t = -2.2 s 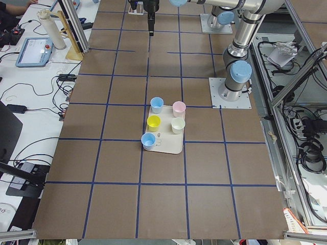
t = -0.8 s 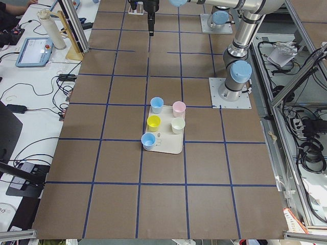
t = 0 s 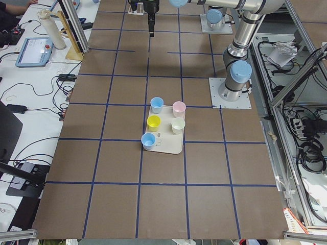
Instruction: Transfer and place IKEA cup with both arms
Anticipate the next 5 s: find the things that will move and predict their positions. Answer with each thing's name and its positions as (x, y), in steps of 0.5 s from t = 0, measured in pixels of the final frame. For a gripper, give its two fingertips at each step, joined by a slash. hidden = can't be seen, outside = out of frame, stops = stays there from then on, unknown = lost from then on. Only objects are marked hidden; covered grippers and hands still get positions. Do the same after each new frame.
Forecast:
robot's right gripper: outside outside outside outside outside (143, 0)/outside (143, 0)/outside outside outside outside outside

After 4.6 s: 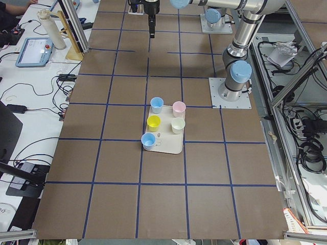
robot's left gripper: (152, 38)/(152, 27) (158, 40)/(156, 26) (162, 35)/(155, 19) (162, 24)/(155, 9) (165, 13)/outside (167, 11)/outside (165, 9)/outside (164, 6)/outside (164, 3)/outside outside outside

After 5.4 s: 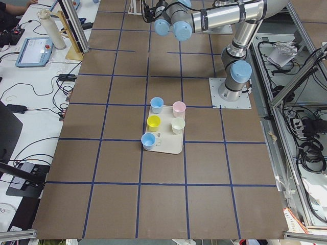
grey cup: hidden hidden hidden (163, 82) (167, 102) (171, 123) (173, 136) (173, 139) (174, 141) stops
robot's left gripper: outside (163, 11)/(163, 10) (165, 51)/(165, 51) (162, 84)/(162, 83) (168, 114)/(169, 114) (173, 134)/(173, 134) (171, 143)/(171, 143) (170, 145)/(170, 144) (172, 145)/(172, 145) (172, 148)/(172, 147) (172, 148)/(173, 147)
robot's right gripper: outside outside outside outside outside/(164, 1) (159, 2)/(160, 1) (156, 0)/outside outside outside outside outside

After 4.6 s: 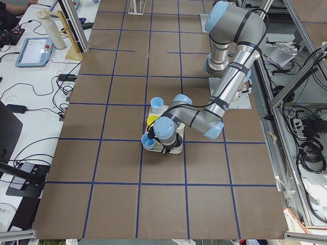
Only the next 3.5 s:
robot's left gripper: (172, 148)/(172, 147) (172, 148)/(173, 147) (171, 150)/(174, 145) (168, 150)/(174, 140) (156, 120)/(163, 110) (147, 70)/(153, 61) (154, 45)/(156, 35) (156, 39)/(156, 29)

